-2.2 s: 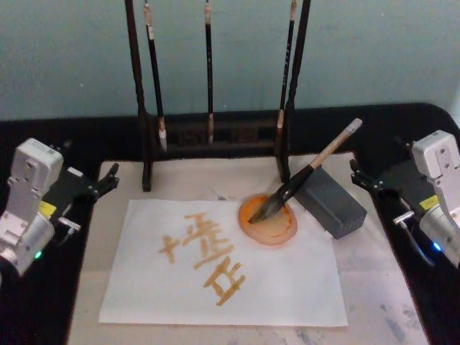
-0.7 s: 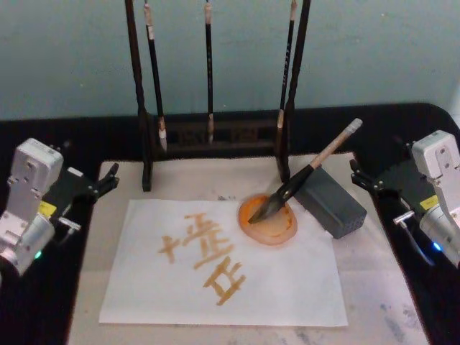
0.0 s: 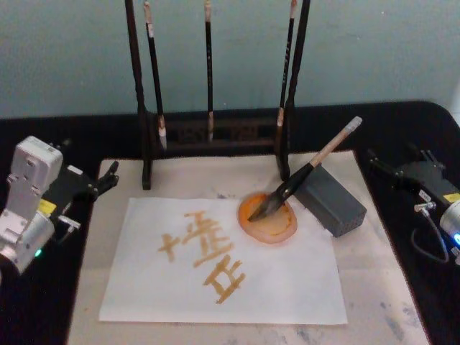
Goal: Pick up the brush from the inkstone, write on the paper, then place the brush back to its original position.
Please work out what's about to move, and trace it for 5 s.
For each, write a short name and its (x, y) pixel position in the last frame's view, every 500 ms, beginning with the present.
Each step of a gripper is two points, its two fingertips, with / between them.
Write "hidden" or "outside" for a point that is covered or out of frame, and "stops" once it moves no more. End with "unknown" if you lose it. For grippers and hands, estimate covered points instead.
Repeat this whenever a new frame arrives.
large calligraphy brush with wooden handle: (303, 174) (303, 174) (303, 174) (303, 174) (303, 174) (303, 174) (303, 174) (291, 161) (278, 148) (265, 134) (235, 165)
robot's right gripper: (369, 151)/(409, 145) (370, 139)/(397, 154) (350, 123)/(370, 144) (336, 116)/(355, 137) (338, 117)/(355, 135) (343, 122)/(351, 131) (346, 125)/(350, 129) (348, 115)/(351, 119) (346, 77)/(350, 80) (286, 65)/(293, 64) (221, 102)/(229, 98)

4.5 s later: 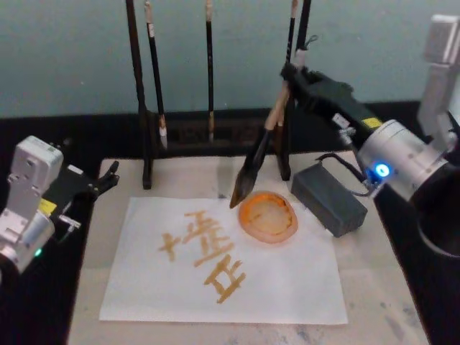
large calligraphy brush with wooden handle: (265, 134) (235, 165) (213, 191) (221, 195) (227, 187) (232, 180) (229, 175) (221, 156) (220, 156) (252, 156) (285, 157)
robot's right gripper: (286, 65)/(293, 64) (221, 102)/(229, 98) (210, 133)/(218, 127) (217, 135)/(224, 130) (223, 129)/(231, 124) (230, 122)/(238, 117) (226, 115)/(234, 110) (219, 96)/(228, 91) (219, 96)/(227, 91) (223, 87)/(231, 82) (287, 41)/(294, 41)

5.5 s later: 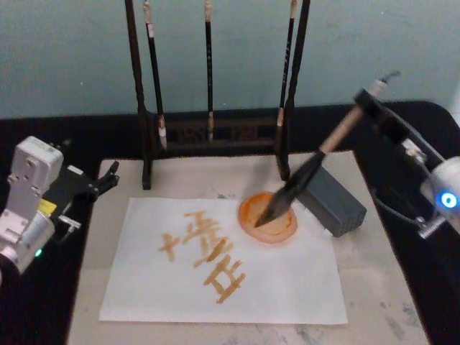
large calligraphy brush with wooden handle: (317, 157) (322, 159) (327, 160) (320, 163) (309, 169) (308, 175) stops
robot's right gripper: (367, 95)/(372, 99) (387, 115)/(392, 119) (372, 106)/(377, 110) (366, 107)/(370, 111) (356, 115)/(359, 120) (355, 125)/(359, 130) (352, 126)/(356, 130) (356, 129)/(359, 134) (356, 130)/(360, 135) (351, 123)/(363, 140) (348, 118)/(366, 144)

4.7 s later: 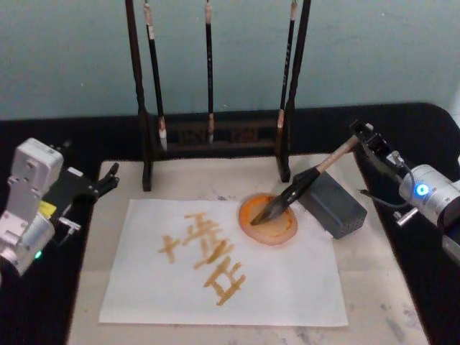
robot's right gripper: (350, 120)/(364, 142) (350, 119)/(368, 146) (366, 112)/(404, 122) (339, 126)/(385, 117) stops

